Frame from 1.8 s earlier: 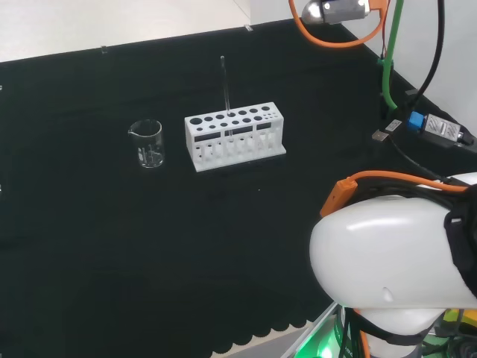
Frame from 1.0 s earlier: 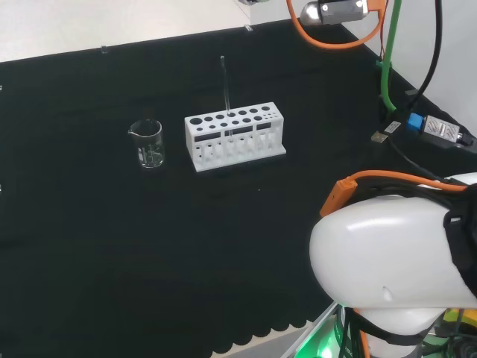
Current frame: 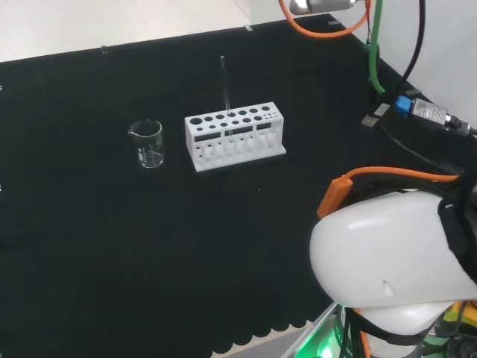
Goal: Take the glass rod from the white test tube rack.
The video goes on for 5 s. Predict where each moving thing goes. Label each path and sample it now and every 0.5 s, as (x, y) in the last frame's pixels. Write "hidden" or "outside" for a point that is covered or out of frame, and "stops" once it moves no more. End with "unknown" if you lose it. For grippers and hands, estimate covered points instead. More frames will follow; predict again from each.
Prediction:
robot's hand: outside outside outside outside outside outside outside outside (214, 10) (217, 25) (216, 35)

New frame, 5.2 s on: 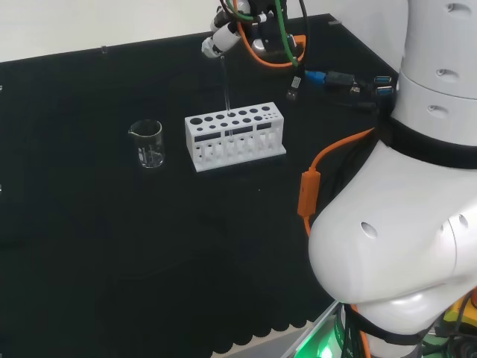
clear glass rod: (227, 103) (227, 103) (227, 103) (227, 103) (227, 103) (228, 103) (228, 103) (230, 100) (231, 95) (231, 87) (232, 73)
robot's hand: (217, 38) (218, 45) (218, 51) (211, 57) (219, 66) (219, 69) (221, 73) (220, 74) (220, 70) (219, 55) (219, 40)

